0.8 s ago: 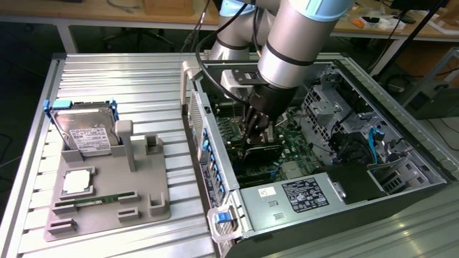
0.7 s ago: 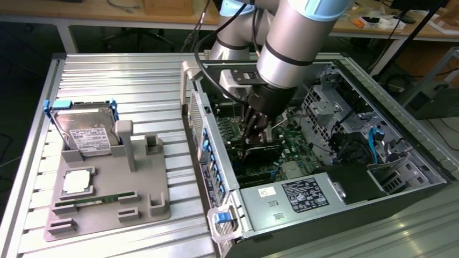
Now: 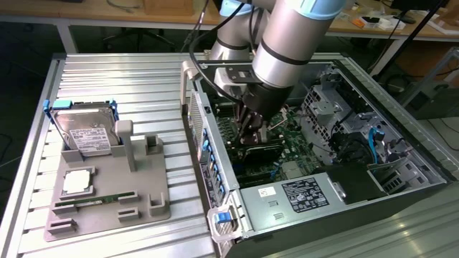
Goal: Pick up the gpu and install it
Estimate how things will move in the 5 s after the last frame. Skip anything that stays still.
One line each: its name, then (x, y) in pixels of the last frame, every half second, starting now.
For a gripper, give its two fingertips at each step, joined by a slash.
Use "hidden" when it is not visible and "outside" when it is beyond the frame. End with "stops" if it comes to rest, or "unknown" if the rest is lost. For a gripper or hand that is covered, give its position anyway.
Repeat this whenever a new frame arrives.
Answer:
gripper: (240, 145)/(240, 145) (238, 143)/(238, 143) (235, 141)/(235, 141) (232, 140)/(232, 140) (228, 140)/(228, 141) (223, 140)/(223, 141) (221, 141)/(222, 141) stops

